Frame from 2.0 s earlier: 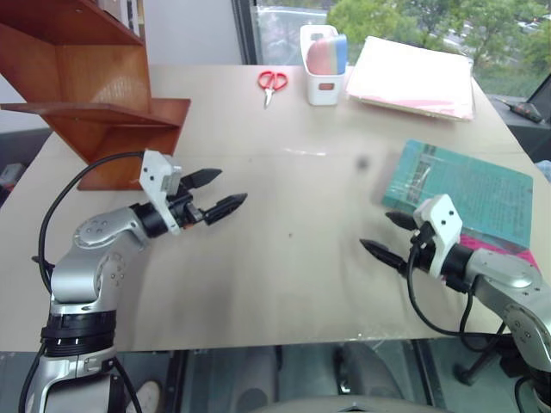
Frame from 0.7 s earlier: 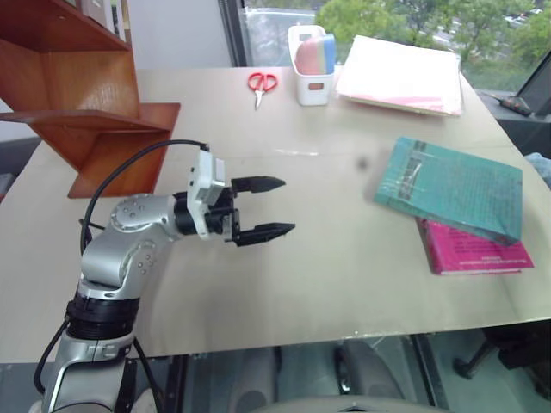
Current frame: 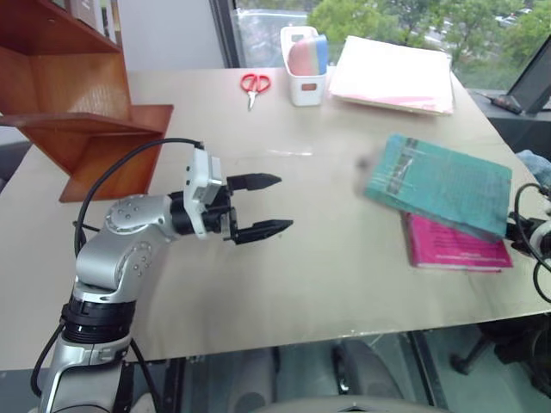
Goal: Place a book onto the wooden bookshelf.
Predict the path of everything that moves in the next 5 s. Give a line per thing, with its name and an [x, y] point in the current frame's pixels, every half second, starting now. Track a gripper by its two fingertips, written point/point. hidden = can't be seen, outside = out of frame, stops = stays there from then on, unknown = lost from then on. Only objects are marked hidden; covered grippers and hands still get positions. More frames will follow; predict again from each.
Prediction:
teal book: [440, 186] [406, 175] [407, 161] [400, 154] [384, 145] [368, 140] [370, 143] [375, 141] [368, 136] stops
pink book: [450, 226] [399, 214] [407, 196] [394, 189] [386, 175] [368, 169] stops
left gripper: [282, 179]/[294, 221] [282, 181]/[294, 223] [281, 181]/[294, 222] [275, 182]/[290, 224] [272, 181]/[288, 222] [268, 179]/[285, 221] [270, 178]/[287, 220] [261, 185]/[277, 224] [255, 193]/[273, 231] [256, 189]/[275, 226] [261, 184]/[279, 221]
right gripper: [485, 220]/[483, 225] [437, 216]/[435, 220] [439, 195]/[437, 200] [425, 193]/[422, 197] [415, 179]/[412, 184] [400, 180]/[398, 183] [381, 210]/[378, 213] [345, 176]/[342, 180] [346, 182]/[343, 185] [336, 209]/[332, 213] [413, 145]/[410, 149]

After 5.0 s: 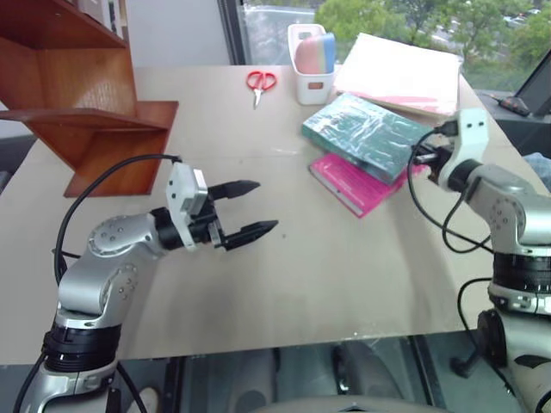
teal book: [367, 137] [368, 136] [367, 139] [368, 162] [368, 162] [364, 161] [368, 158] [365, 160] [359, 165] [354, 167] [351, 171]
right gripper: [413, 145]/[410, 149] [384, 147]/[381, 151] [376, 146]/[373, 150] [355, 187]/[351, 190] [375, 141]/[371, 145] [358, 160]/[355, 164] [415, 114]/[412, 120] [405, 141]/[401, 145] [399, 142]/[396, 146] [394, 142]/[391, 146] [390, 145]/[387, 149]

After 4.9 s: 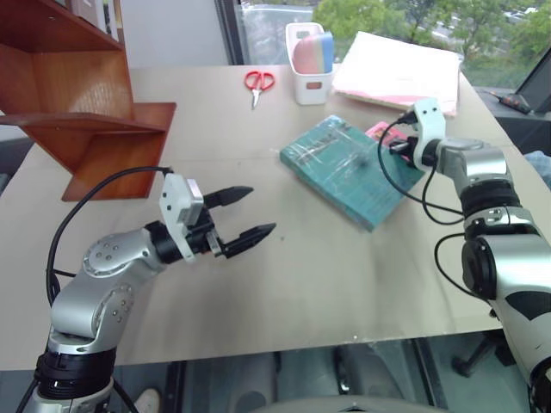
teal book: [351, 170] [348, 176] [350, 176] [354, 176] [355, 176] [360, 174] [363, 174] [347, 170] [268, 128] [175, 76] [89, 84]
pink book: [369, 169] [369, 169] [372, 170] [376, 172] [376, 173] [378, 174] [380, 174] [377, 172] stops
left gripper: [254, 188]/[276, 224] [255, 189]/[277, 225] [260, 194]/[281, 228] [269, 195]/[289, 213] [322, 176]/[313, 193] [334, 168]/[331, 190] [336, 177]/[335, 191] [321, 177]/[319, 188] [244, 127]/[243, 144] [153, 66]/[152, 89] [69, 74]/[69, 96]
right gripper: [391, 144]/[387, 148] [388, 149]/[386, 153] [414, 129]/[391, 142] [412, 195]/[379, 227] [431, 207]/[394, 244] [433, 204]/[394, 241] [436, 203]/[396, 239] [427, 196]/[388, 232] [413, 175]/[379, 212] [398, 151]/[370, 190] [384, 132]/[359, 176]

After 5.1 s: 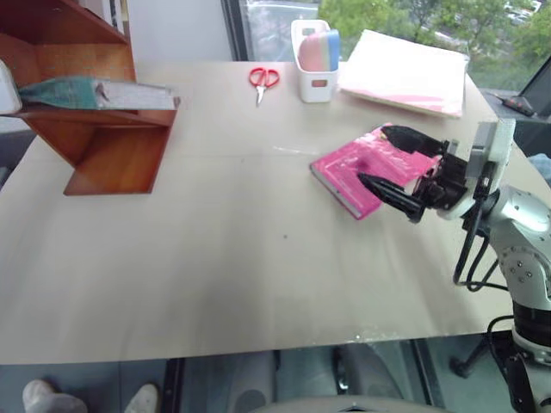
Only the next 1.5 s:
left gripper: [53, 85]/[53, 106] [53, 84]/[53, 107] [28, 59]/[60, 124] [194, 82]/[229, 137]
right gripper: [381, 129]/[356, 174] [362, 113]/[339, 168] [364, 107]/[345, 166] [380, 133]/[360, 182]

